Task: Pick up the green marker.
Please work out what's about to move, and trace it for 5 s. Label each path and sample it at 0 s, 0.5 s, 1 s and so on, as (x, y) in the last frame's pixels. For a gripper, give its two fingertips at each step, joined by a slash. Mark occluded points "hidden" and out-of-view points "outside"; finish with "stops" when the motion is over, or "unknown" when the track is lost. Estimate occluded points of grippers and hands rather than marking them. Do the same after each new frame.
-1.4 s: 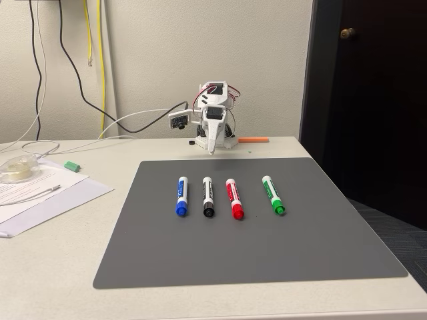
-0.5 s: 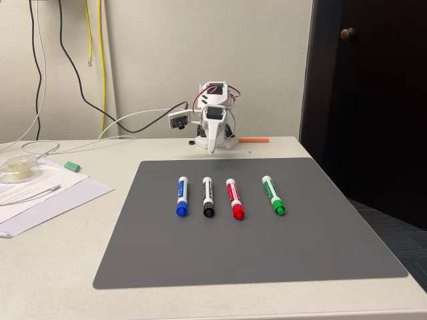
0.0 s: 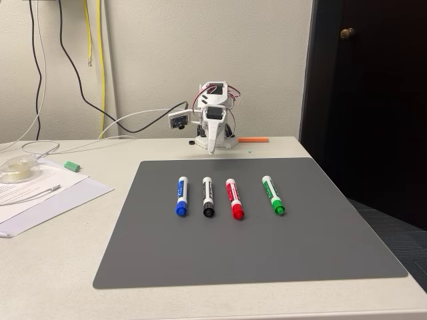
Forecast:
green marker: (274, 195) (274, 195) (274, 195) (274, 195) (274, 195) (274, 195) (274, 195) (274, 195) (274, 195) (272, 195) (264, 195)
white robot gripper: (211, 154)/(211, 153) (209, 150)/(209, 149) (207, 146)/(207, 145) (204, 145)/(204, 143) (197, 155)/(199, 153) (198, 163)/(201, 162) (232, 166)/(236, 165) (261, 170)/(267, 168) (269, 177)/(282, 176) (271, 186)/(294, 186) (277, 195)/(303, 193)

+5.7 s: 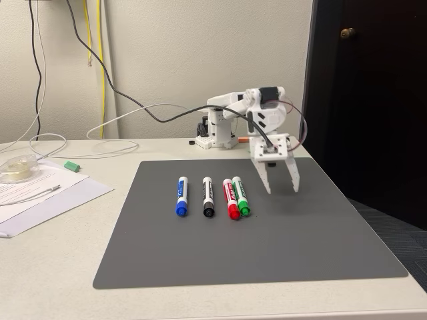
red marker: (231, 199) (231, 199) (231, 199) (230, 199) (224, 199) (218, 199) stops
white robot gripper: (270, 193)/(296, 191) (244, 187)/(272, 185) (231, 188)/(261, 187) (229, 194)/(259, 194) (232, 200)/(262, 200) (236, 206)/(266, 205) (236, 207)/(260, 206) (236, 206)/(257, 206) (236, 204)/(258, 205) (235, 204)/(257, 204) (235, 203)/(254, 204)

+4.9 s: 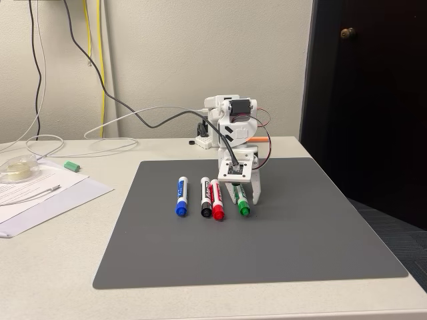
white robot gripper: (235, 203)/(255, 204) (234, 202)/(249, 204) (233, 202)/(244, 203) (233, 202)/(244, 203) (234, 202)/(247, 203) (234, 203)/(250, 204) (234, 202)/(247, 204) (234, 202)/(247, 204) (234, 203)/(254, 204) (235, 203)/(251, 204) (235, 203)/(248, 203)

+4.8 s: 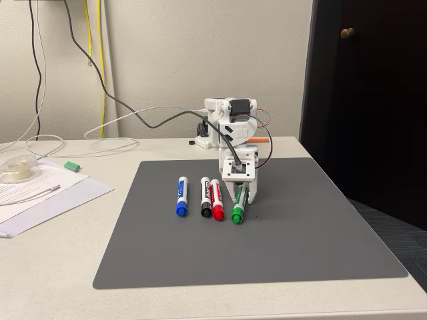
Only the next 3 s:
green marker: (241, 201) (240, 201) (240, 201) (237, 164) (246, 74) (236, 45) (224, 53)
white robot gripper: (235, 203)/(250, 203) (234, 203)/(247, 203) (234, 203)/(247, 203) (235, 160)/(246, 161) (245, 71)/(253, 67) (235, 41)/(240, 37) (225, 49)/(229, 46)

